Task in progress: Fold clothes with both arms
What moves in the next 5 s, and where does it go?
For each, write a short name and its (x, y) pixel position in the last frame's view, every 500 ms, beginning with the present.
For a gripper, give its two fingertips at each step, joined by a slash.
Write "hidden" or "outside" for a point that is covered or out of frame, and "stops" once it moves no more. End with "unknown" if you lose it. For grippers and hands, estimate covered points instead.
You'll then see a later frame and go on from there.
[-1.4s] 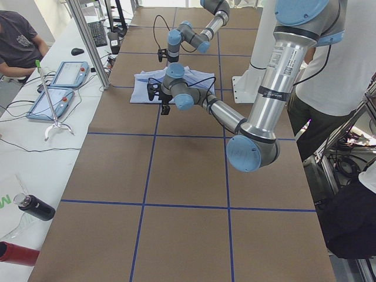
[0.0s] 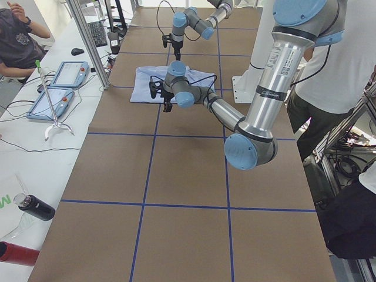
robot's right gripper: (180, 65)/(178, 56) (190, 76)/(191, 68) (190, 84)/(192, 75) (193, 86)/(196, 76) (194, 85)/(197, 75) (197, 79)/(199, 69) (201, 72)/(203, 63) (203, 68)/(204, 59) (195, 69)/(194, 61) (192, 74)/(192, 66) (189, 73)/(188, 64)

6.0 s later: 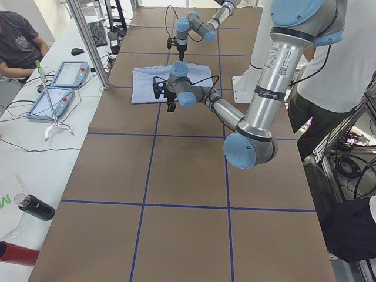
robot's left gripper: (169, 111)/(165, 98) (168, 108)/(165, 95) (175, 103)/(172, 90) (198, 95)/(192, 83) (211, 92)/(205, 81) (215, 96)/(208, 86) (214, 97)/(208, 89) (213, 96)/(209, 91) (211, 90)/(211, 90) (209, 91)/(209, 91) (208, 92)/(208, 92)
robot's right gripper: (181, 65)/(182, 57) (174, 61)/(174, 53) (174, 59)/(173, 53) (180, 54)/(180, 50) (182, 52)/(182, 48) (183, 52)/(183, 47) (183, 52)/(183, 47) (183, 52)/(183, 47) (183, 52)/(184, 47) (188, 58)/(191, 53) (196, 67)/(201, 62)

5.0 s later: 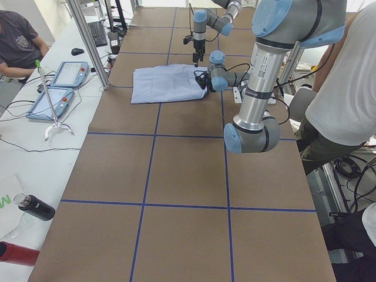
robot's left gripper: (208, 92)/(208, 92) (208, 91)/(208, 91) (209, 90)/(209, 90) (210, 88)/(210, 88) (211, 88)/(211, 87) stops
robot's right gripper: (197, 68)/(202, 62) (203, 72)/(208, 65) (206, 73)/(210, 66) (207, 73)/(211, 66) (208, 74)/(212, 66) (209, 74)/(213, 67) (210, 75)/(213, 67) (210, 75)/(213, 68) (211, 74)/(213, 70) (211, 73)/(212, 72) (211, 71)/(211, 71)

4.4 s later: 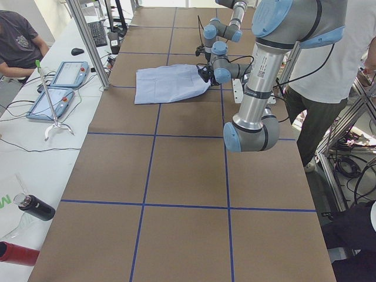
light blue shirt: (172, 83) (173, 83) (174, 83) (180, 82) (187, 81) (192, 81) (197, 83) (199, 84) (197, 85) (195, 86) (193, 86)
robot's left gripper: (212, 86)/(212, 86) (212, 85)/(212, 85) (214, 83)/(213, 83) (221, 81)/(221, 80) (229, 73)/(229, 73) (227, 70)/(227, 70) (234, 66)/(234, 66) (232, 69)/(232, 69) (213, 77)/(213, 77) (199, 81)/(199, 81) (187, 87)/(187, 87)
robot's right gripper: (211, 73)/(212, 72) (210, 72)/(211, 71) (214, 68)/(214, 67) (222, 61)/(223, 61) (228, 55)/(228, 54) (221, 47)/(221, 47) (230, 48)/(230, 48) (224, 49)/(224, 49) (206, 53)/(206, 52) (196, 58)/(196, 58) (188, 63)/(188, 62)

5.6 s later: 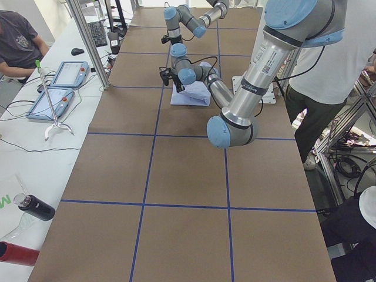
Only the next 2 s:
robot's left gripper: (178, 92)/(178, 92) (177, 93)/(176, 92) (171, 94)/(167, 86) (172, 98)/(168, 86) (165, 111)/(164, 98)
robot's right gripper: (182, 65)/(183, 64) (180, 65)/(181, 64) (173, 62)/(177, 59) (169, 59)/(175, 55) (162, 45)/(165, 39)

